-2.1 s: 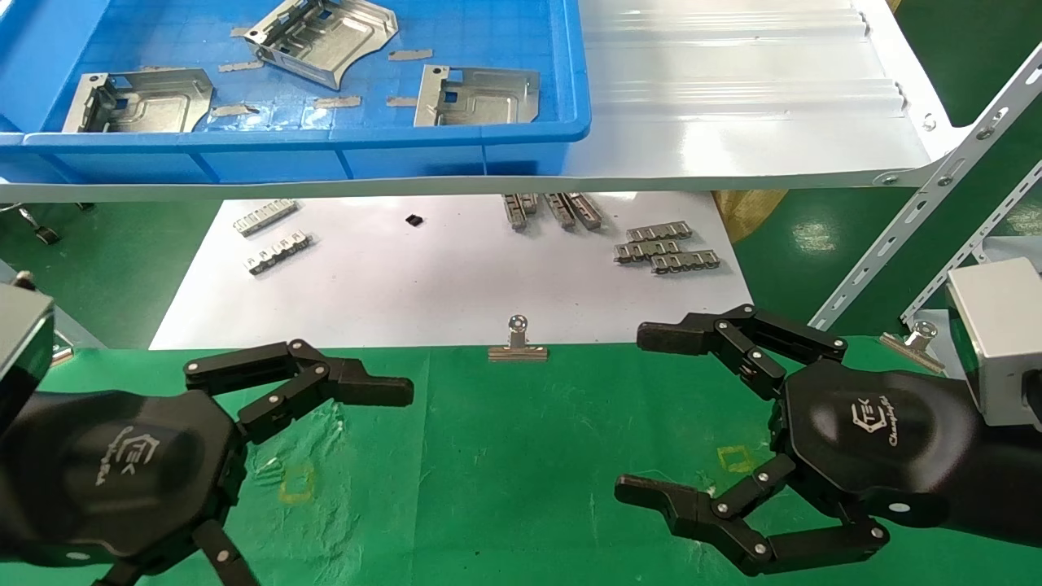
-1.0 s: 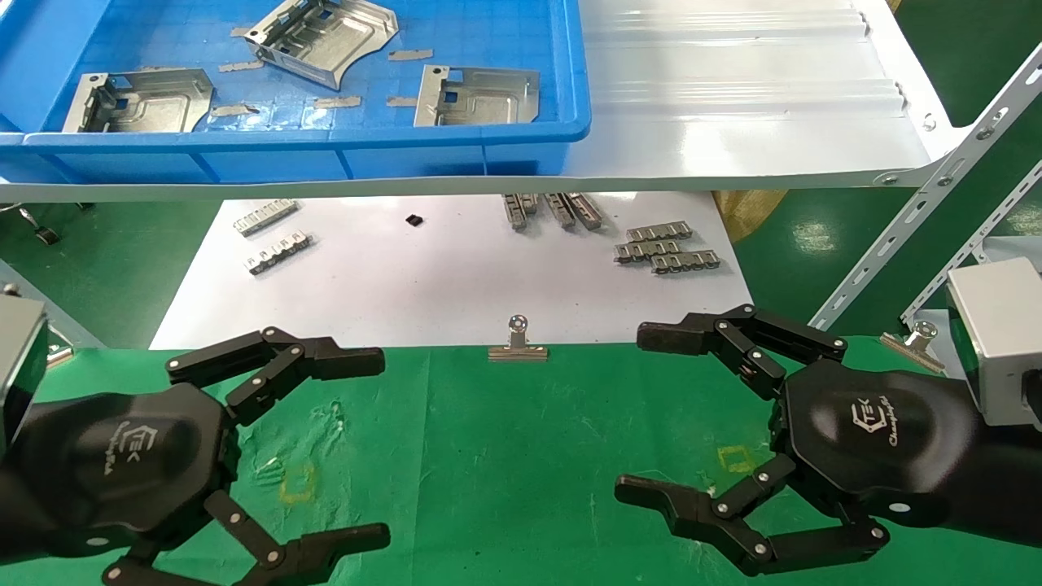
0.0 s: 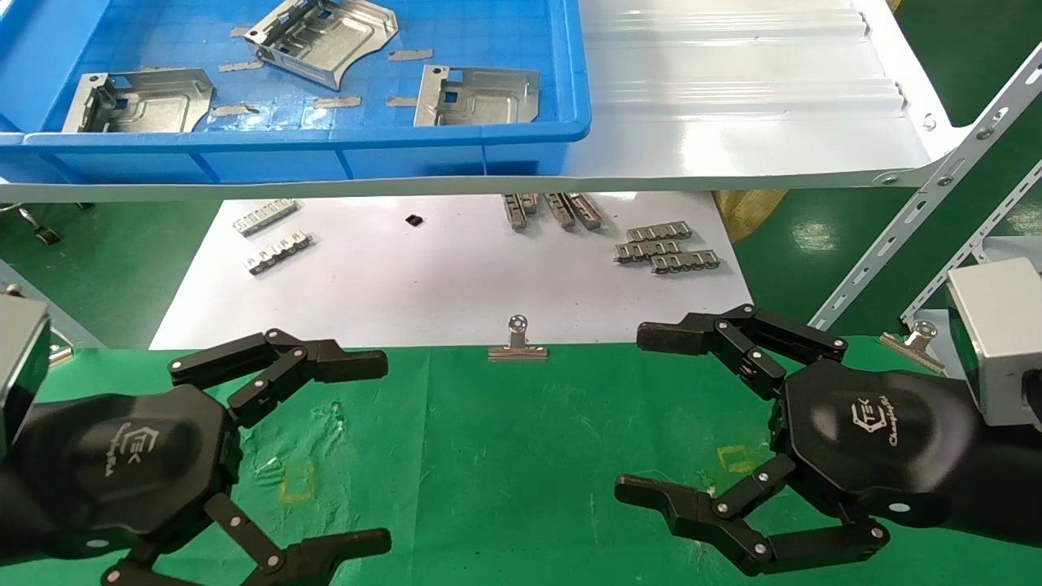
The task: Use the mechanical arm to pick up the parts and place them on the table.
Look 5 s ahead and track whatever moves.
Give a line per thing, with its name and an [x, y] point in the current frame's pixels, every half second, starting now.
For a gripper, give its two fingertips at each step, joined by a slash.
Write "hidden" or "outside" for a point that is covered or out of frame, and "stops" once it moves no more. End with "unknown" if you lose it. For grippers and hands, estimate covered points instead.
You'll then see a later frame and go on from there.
stamped metal bracket: [322, 36] [322, 36] [322, 36] [322, 36] [322, 36] [322, 36] [322, 36] [322, 36] [322, 36] [322, 36] [337, 60]
robot's left gripper: [383, 523]/[382, 378] [383, 523]/[382, 379] [383, 523]/[382, 379] [383, 523]/[382, 379] [383, 523]/[382, 379] [386, 481]/[381, 340] [418, 118]/[377, 36] outside [343, 21]/outside [319, 19]/outside [299, 2]/outside
robot's right gripper: [678, 469]/[684, 351] [678, 469]/[684, 351] [675, 466]/[681, 353] [664, 446]/[669, 364] [655, 418]/[658, 384] [654, 404]/[655, 397] [654, 403]/[654, 397] [654, 403]/[654, 397] [654, 407]/[655, 394] [657, 427]/[661, 377] [668, 455]/[674, 358]

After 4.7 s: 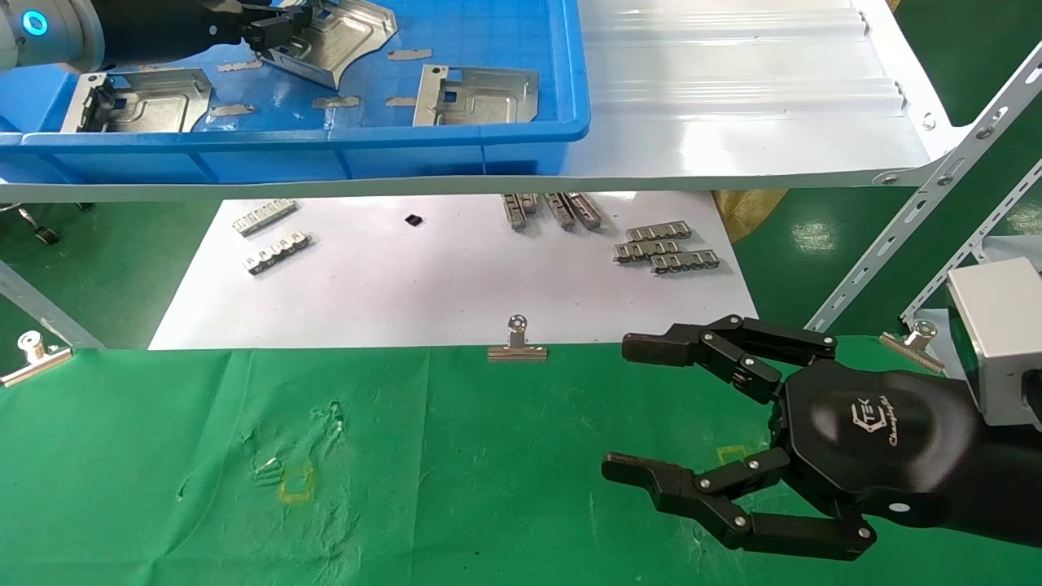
stamped metal bracket: [322, 36] [346, 77] [370, 117] [370, 194] [335, 325] [300, 456] [296, 478] stops
robot's left gripper: [309, 14]/outside outside outside [357, 177]/[354, 162] [310, 365]/[310, 355] [317, 426]/[318, 418] [311, 431]/[312, 421] [301, 410]/[298, 382] [304, 414]/[293, 357] [329, 405]/[312, 331] [352, 401]/[333, 317]
robot's right gripper: [661, 439]/[666, 368] [673, 462]/[679, 354] stops

